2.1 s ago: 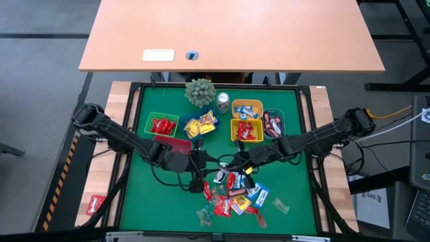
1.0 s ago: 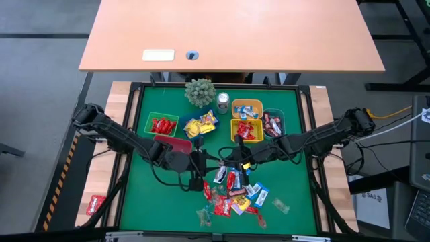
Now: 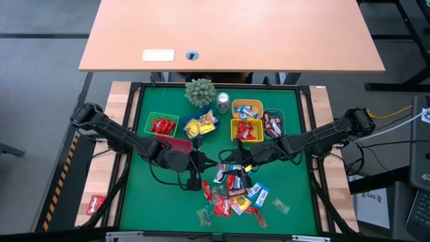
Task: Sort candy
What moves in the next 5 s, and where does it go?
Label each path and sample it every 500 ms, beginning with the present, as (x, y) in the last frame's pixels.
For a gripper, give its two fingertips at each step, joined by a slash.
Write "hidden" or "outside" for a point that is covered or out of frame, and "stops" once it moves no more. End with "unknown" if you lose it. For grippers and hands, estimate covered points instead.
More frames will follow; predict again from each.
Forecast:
clear-wrapped pinkish candy: (221, 166) hidden hidden hidden hidden hidden (174, 150) stops
robot's left gripper: (218, 165)/(218, 165) (183, 156)/(183, 156) (172, 151)/(172, 151) (174, 147)/(175, 151) (203, 169)/(201, 177) (208, 186)/(204, 192) (209, 186)/(205, 191) (207, 187)/(205, 190) (199, 175)/(199, 177) (162, 128)/(162, 129) (155, 114)/(157, 119)
robot's right gripper: (222, 173)/(221, 164) (229, 175)/(227, 163) (236, 174)/(234, 163) stops

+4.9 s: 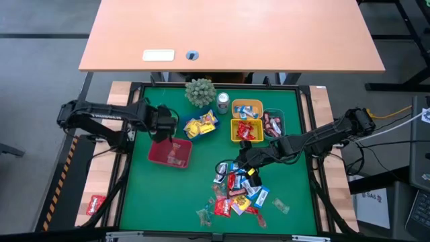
white and brown candy bar: (220, 174) (220, 174) (220, 174) (220, 174) (220, 175) (225, 171) (247, 143) hidden hidden hidden hidden
robot's left gripper: (156, 116)/(157, 119) (165, 114)/(169, 119) (175, 116)/(179, 121) (176, 117)/(180, 122) (177, 117)/(181, 122) (178, 116)/(182, 122) (179, 116)/(182, 122) (179, 118)/(183, 123) (194, 140)/(196, 146) (205, 175)/(205, 182) (205, 204)/(204, 213)
robot's right gripper: (236, 174)/(234, 163) (234, 172)/(231, 161) (230, 173)/(225, 162) (225, 173)/(221, 163) (226, 173)/(222, 167) (227, 172)/(226, 170) (254, 141)/(254, 139) (278, 123)/(279, 121) (278, 123)/(281, 118) (276, 125)/(281, 117) (275, 129)/(280, 121)

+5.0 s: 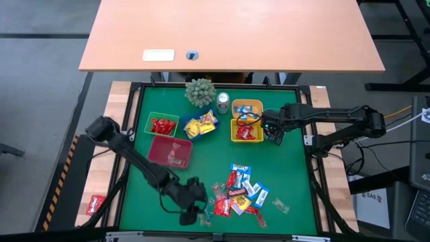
clear-wrapped greenish candy: (203, 217) (203, 217) (203, 217) (204, 216) (204, 214) hidden hidden (159, 149) stops
robot's left gripper: (205, 204)/(204, 213) (200, 211)/(198, 221) (202, 210)/(200, 218) (202, 214)/(201, 215) (196, 204)/(196, 204) (175, 159)/(175, 159) (175, 152)/(178, 158) (207, 184)/(208, 191) (209, 203)/(209, 211) (207, 202)/(208, 210) (208, 204)/(208, 205)
robot's right gripper: (275, 129)/(280, 121) (273, 129)/(278, 121) (272, 130)/(277, 121) (272, 130)/(277, 121) (270, 131)/(275, 122) (269, 133)/(273, 125) stops

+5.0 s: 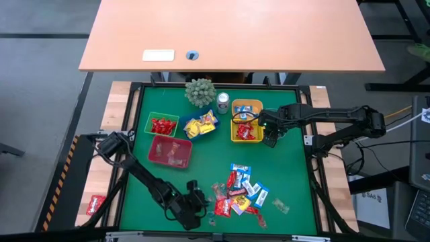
clear-wrapped teal candy: (208, 203) (200, 186) hidden hidden hidden hidden hidden hidden hidden hidden hidden
red wrapped candy: (231, 180) (231, 180) (231, 180) (231, 180) (231, 180) (231, 180) (231, 180) (231, 180) (229, 176) (224, 167) (211, 159)
robot's left gripper: (208, 204)/(208, 205) (199, 187)/(199, 188) (176, 158)/(176, 158) (173, 149)/(175, 154) (187, 148)/(189, 154) (189, 149)/(192, 155) (191, 150)/(194, 155) (192, 150)/(194, 155) (192, 150)/(194, 155) (195, 154)/(197, 160) (202, 159)/(204, 168)
robot's right gripper: (267, 133)/(272, 125) (267, 133)/(272, 125) (264, 138)/(268, 130) (257, 150)/(259, 141) (246, 169)/(243, 158) (237, 178)/(233, 168) (235, 181)/(231, 173) (235, 180)/(232, 174) (234, 179)/(233, 176) (228, 168)/(228, 165) (210, 160)/(210, 156)

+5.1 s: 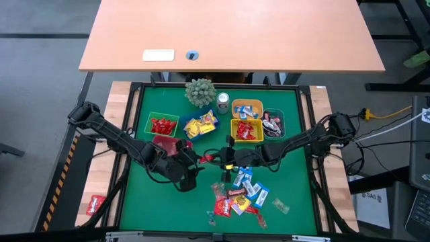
red wrapped candy: (208, 158) (206, 158) (205, 158) (205, 160) (199, 158) hidden hidden (171, 126) (169, 124) (168, 123) hidden
robot's left gripper: (202, 159)/(204, 168) (202, 156)/(204, 163) (202, 158)/(202, 162) (202, 162)/(202, 163) (201, 162)/(201, 163) (180, 143)/(180, 144) (171, 129)/(171, 129) (157, 121)/(157, 121) (151, 125)/(155, 129) (158, 123)/(162, 127) (185, 129)/(188, 133)
robot's right gripper: (209, 159)/(209, 156) (208, 159)/(209, 156) (207, 159)/(208, 155) (207, 162)/(208, 158) (207, 165)/(208, 156) (217, 163)/(218, 153) (222, 164)/(222, 154) (222, 165)/(223, 155) (223, 165)/(224, 155) (235, 164)/(237, 155) (239, 162)/(242, 154)

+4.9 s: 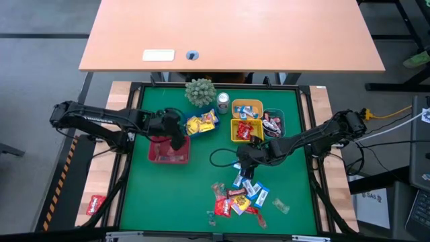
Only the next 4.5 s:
blue and white candy bar: (242, 169) (242, 169) (242, 169) (242, 169) (242, 169) hidden hidden hidden hidden (246, 112)
robot's left gripper: (181, 128)/(184, 132) (187, 135)/(189, 140) stops
robot's right gripper: (240, 162)/(243, 154) (235, 166)/(238, 157) (236, 169)/(239, 160) (237, 169)/(238, 163) (237, 168)/(239, 164) (233, 168)/(234, 163) (229, 158)/(230, 153) (235, 122)/(236, 117) (242, 105)/(244, 101) (243, 105)/(246, 97)

